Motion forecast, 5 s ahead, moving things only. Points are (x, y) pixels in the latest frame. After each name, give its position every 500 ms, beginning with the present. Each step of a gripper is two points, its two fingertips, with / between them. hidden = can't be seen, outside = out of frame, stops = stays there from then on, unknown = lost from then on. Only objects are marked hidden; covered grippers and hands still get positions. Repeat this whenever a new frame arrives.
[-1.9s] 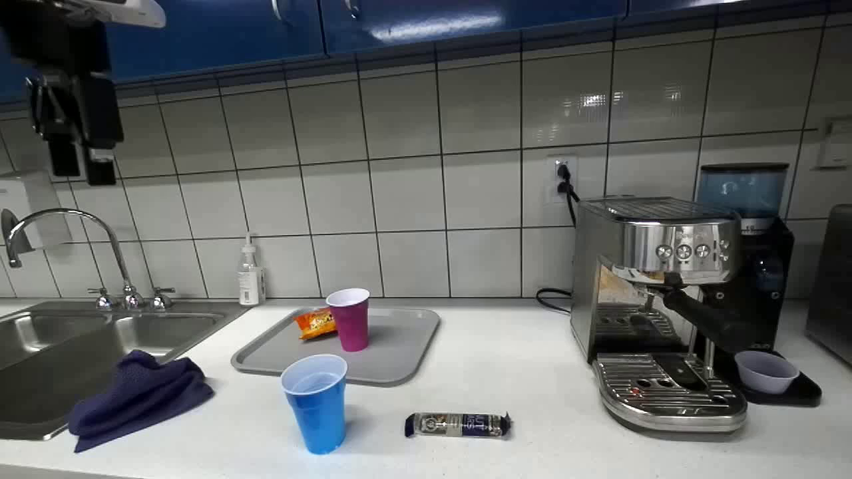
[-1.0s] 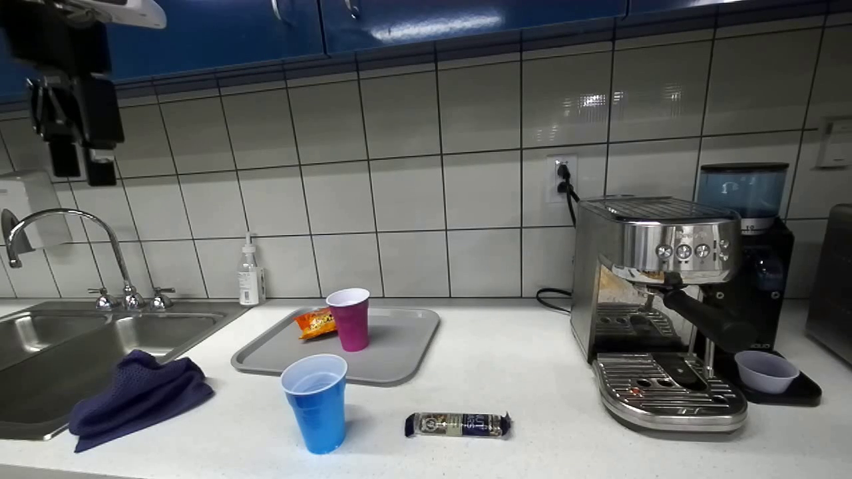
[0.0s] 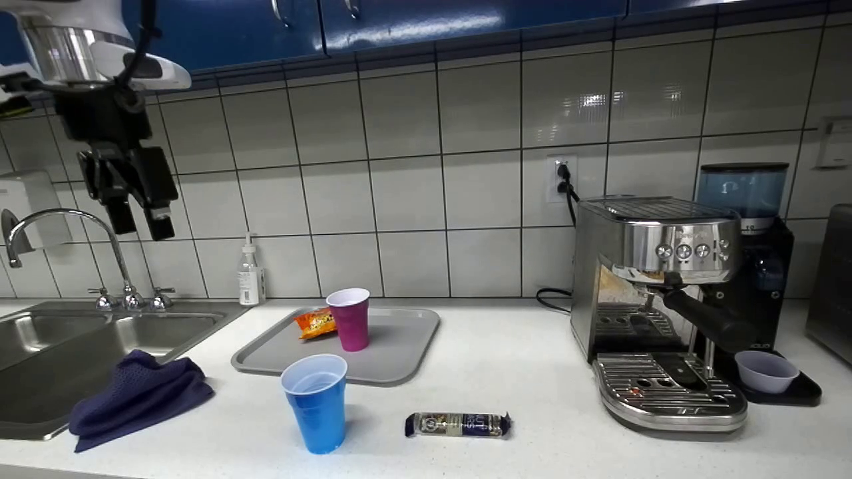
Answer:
gripper: (167, 236)/(128, 232) (236, 270)/(197, 270) (282, 299)/(248, 298) (287, 303)/(254, 300) (287, 307)/(255, 304) (310, 325)/(284, 319) (333, 328)/(311, 320) (343, 315)/(324, 306) (358, 308)/(341, 297) (360, 312)/(345, 301) (360, 319)/(346, 308)

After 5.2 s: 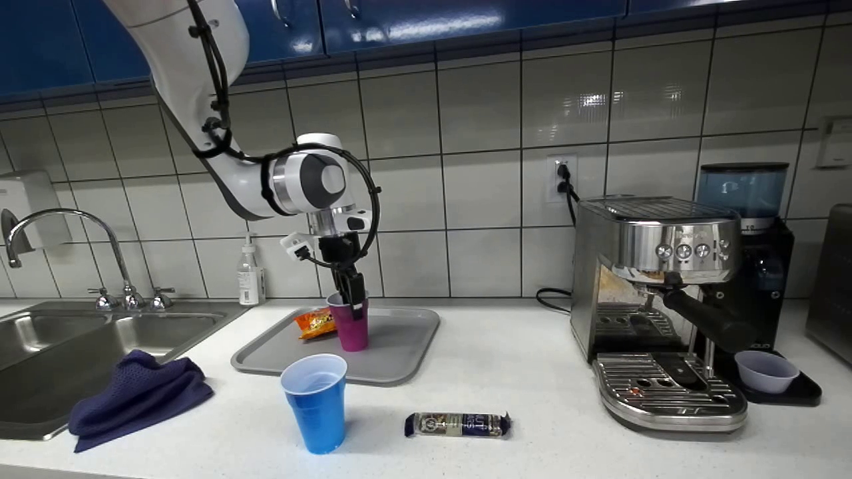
magenta plastic cup: (350, 319) (350, 322) (354, 317) (380, 315) (406, 315) (422, 318) (439, 322) (443, 327) (444, 334) stops
gripper: (360, 320)/(350, 312) (357, 317)/(356, 316) (359, 306)/(358, 305) (381, 305)/(380, 304) (411, 306)/(411, 305) (432, 309)/(432, 308) (446, 314)/(446, 313) (446, 320)/(446, 319) (447, 327)/(446, 326) (448, 332)/(446, 321) (438, 312)/(434, 291)

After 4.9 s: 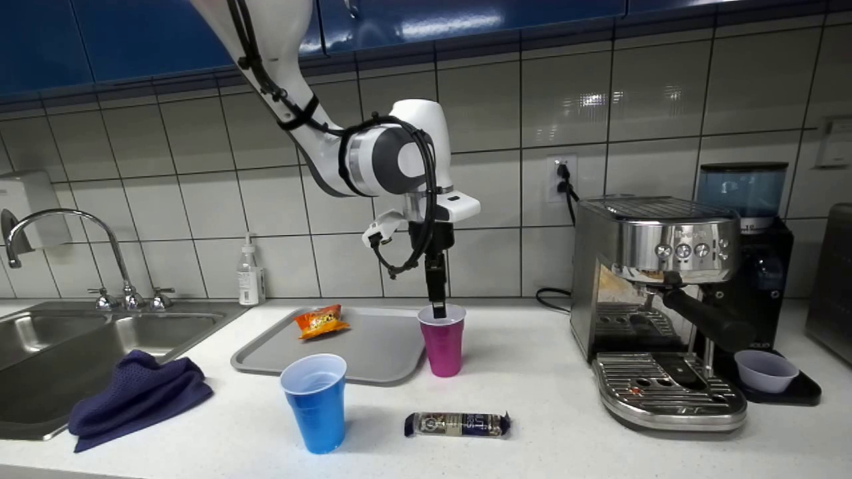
gripper: (443, 318)/(440, 299) (416, 299)/(412, 279) (381, 295)/(375, 276) (370, 294)/(364, 276) (370, 294)/(364, 277) (352, 293)/(344, 276) (315, 307)/(304, 290) (312, 322)/(299, 305) (311, 331)/(298, 315) (316, 335)/(303, 319) (316, 337)/(303, 321)

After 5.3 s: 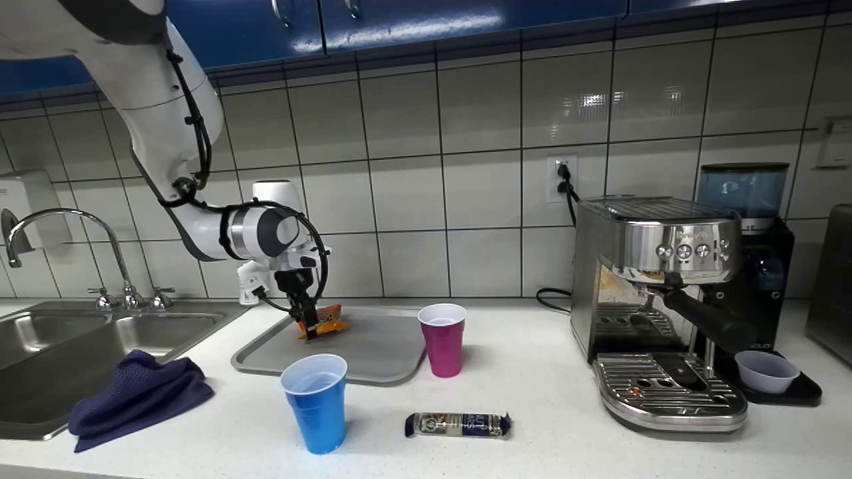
orange snack bag: (321, 322) (322, 321) (324, 321) (326, 319) (328, 311) (320, 296) (300, 290) (274, 294) (252, 302) (241, 311) (236, 317)
gripper: (314, 338)/(300, 322) (311, 340)/(303, 330) (308, 336)/(308, 336) (308, 336)/(308, 335) (309, 321)/(309, 321) (303, 302)/(303, 302) (280, 298)/(280, 297) (253, 300)/(253, 300) (229, 309)/(229, 309) (217, 318)/(217, 318) (210, 325)/(210, 325)

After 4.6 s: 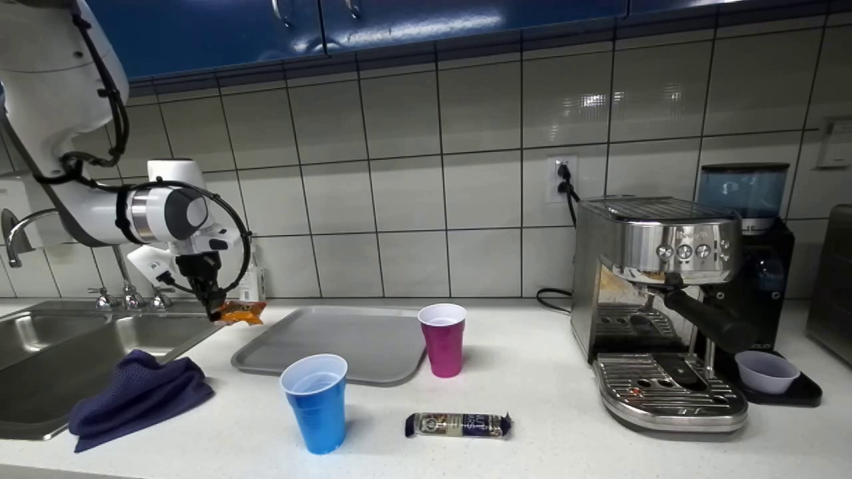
orange snack bag: (240, 313) (235, 318) (231, 323) (227, 329) (224, 335) stops
gripper: (216, 319)/(216, 319) (209, 327)/(209, 327) (205, 331)/(205, 331) (203, 335)/(202, 335) (210, 337)/(195, 331) (214, 330)/(188, 320) (209, 323)/(178, 317) (191, 328)/(151, 325) (167, 339)/(122, 339) (169, 339)/(123, 339) (171, 347)/(124, 350)

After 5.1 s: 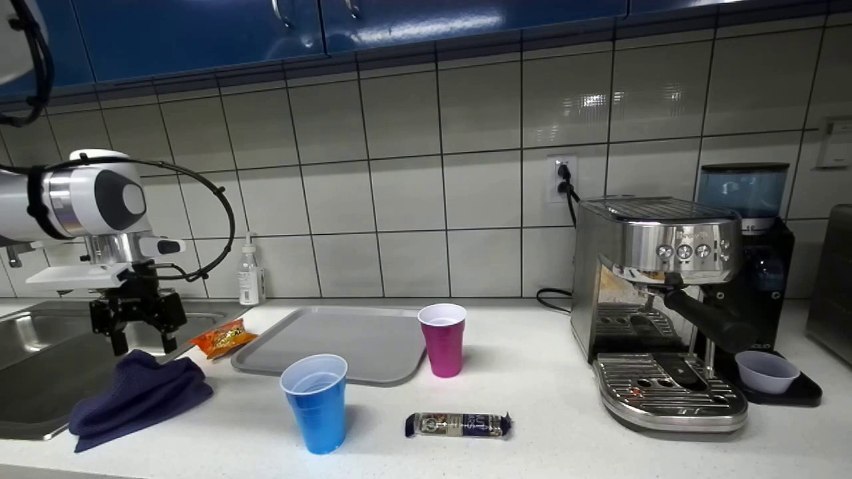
dark blue cloth: (138, 398) (138, 398) (138, 398) (139, 398) (140, 399) (141, 400) (143, 400) (144, 400) (144, 400) (145, 396) (150, 382)
gripper: (172, 350)/(124, 354) (175, 366)/(126, 374) (174, 370)/(123, 378) (167, 375)/(117, 379) (171, 378)/(123, 380) (176, 383)/(127, 387) (179, 384)/(131, 388) (166, 390)/(145, 392) (161, 391)/(155, 392) (158, 384)/(153, 385) (163, 358)/(158, 358)

